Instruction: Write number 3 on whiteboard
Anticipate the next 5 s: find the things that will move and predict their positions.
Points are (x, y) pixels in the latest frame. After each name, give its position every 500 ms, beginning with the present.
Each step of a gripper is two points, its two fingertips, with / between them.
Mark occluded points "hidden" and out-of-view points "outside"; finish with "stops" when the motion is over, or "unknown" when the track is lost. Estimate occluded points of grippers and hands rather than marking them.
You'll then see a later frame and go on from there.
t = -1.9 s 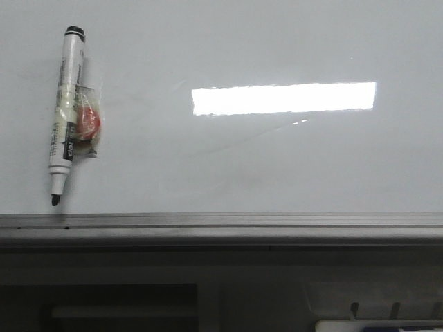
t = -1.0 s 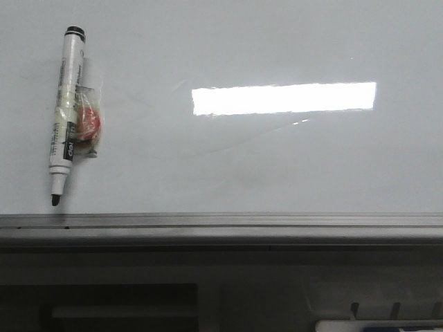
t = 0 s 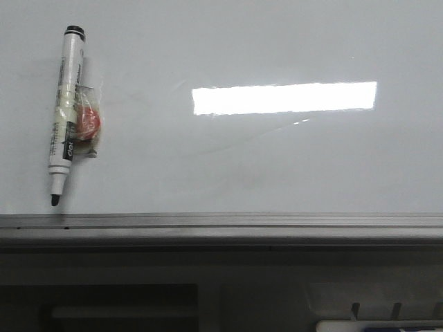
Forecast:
white marker with taped red magnet: (69, 116) (69, 116) (69, 116) (69, 116) (69, 116) (70, 118) (77, 91) (79, 51) (132, 82) (157, 116) (165, 123)
left gripper: outside outside outside (12, 29)/(0, 48) (93, 93)/(25, 114) (98, 148)/(51, 114) (90, 145)/(66, 124) (79, 125)/(59, 106) (103, 166)/(83, 120) (123, 189)/(104, 141) (120, 184)/(97, 118)
right gripper: outside outside outside outside outside outside outside outside (245, 124)/(267, 112) (145, 106)/(172, 105) (162, 109)/(186, 111)

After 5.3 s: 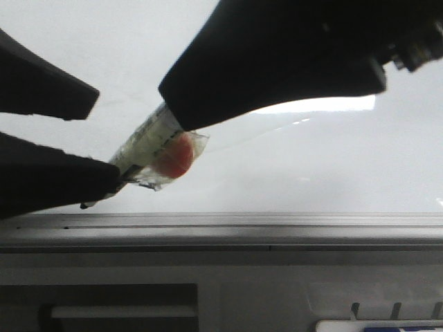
white marker with taped red magnet: (170, 128) (195, 6) (203, 30) (210, 55) (218, 80) (185, 71) (151, 61) (118, 51) (115, 47) (72, 91) (70, 107)
left gripper: (118, 181)/(93, 104) outside outside outside outside outside outside (113, 127)/(80, 89) (114, 123)/(80, 87) (94, 143)/(22, 62) (94, 137)/(27, 98)
right gripper: (173, 111)/(194, 114) outside outside outside (221, 54)/(251, 54) (189, 42)/(220, 41) (156, 30)/(190, 28) (123, 18)/(159, 15) (120, 7)/(155, 3) outside outside

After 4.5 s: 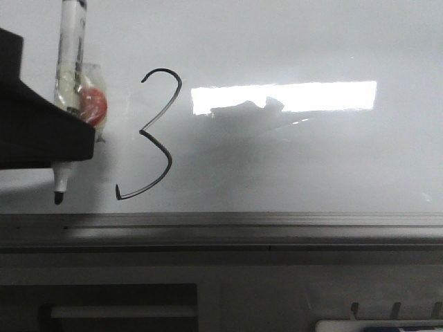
white marker with taped red magnet: (72, 91) (70, 107) (68, 123) (67, 129) stops
left gripper: (93, 143)/(21, 62) (94, 137)/(27, 98) (94, 130)/(32, 134) outside outside outside outside outside outside outside outside

